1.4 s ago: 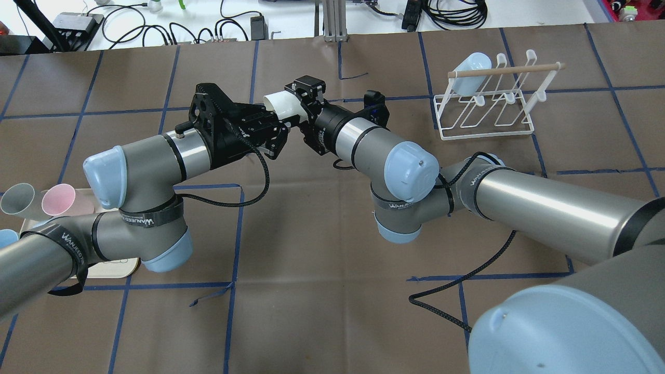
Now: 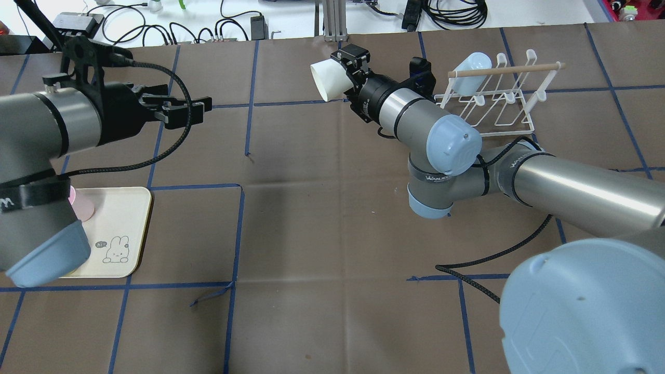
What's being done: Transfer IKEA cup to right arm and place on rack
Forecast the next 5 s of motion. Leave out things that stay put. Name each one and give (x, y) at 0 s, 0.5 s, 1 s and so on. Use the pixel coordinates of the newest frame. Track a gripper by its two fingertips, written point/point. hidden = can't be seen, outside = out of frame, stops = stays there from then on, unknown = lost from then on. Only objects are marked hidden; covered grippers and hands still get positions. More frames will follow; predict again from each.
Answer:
white cup: (331, 79) (372, 60) (420, 38) (503, 9) (533, 15) (539, 19) (535, 29) (529, 42) (525, 56) (521, 68) (521, 68)
robot's left gripper: (171, 90)/(211, 102) (145, 73)/(189, 75) (134, 85)/(184, 82) (139, 118)/(192, 117) (154, 128)/(206, 129) (155, 128)/(207, 128) (161, 127)/(212, 127) (153, 125)/(203, 126) stops
robot's right gripper: (334, 56)/(339, 85) (376, 34)/(393, 54) (422, 19)/(448, 24) (484, 8)/(515, 5) (519, 14)/(548, 9) (524, 17)/(553, 12) (519, 25)/(546, 20) (518, 33)/(544, 29) (518, 39)/(546, 34) (518, 36)/(553, 32) (526, 23)/(560, 22)

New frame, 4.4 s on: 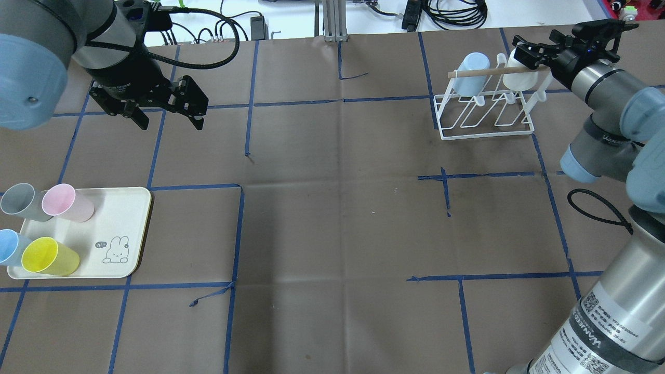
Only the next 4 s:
robot's right gripper: (517, 38)/(551, 34) (524, 25)/(559, 23) (533, 16)/(570, 17) (498, 44)/(538, 47) (462, 85)/(507, 85) (472, 136)/(523, 132) (454, 161)/(506, 154) (440, 166)/(492, 158) (440, 168)/(492, 161)

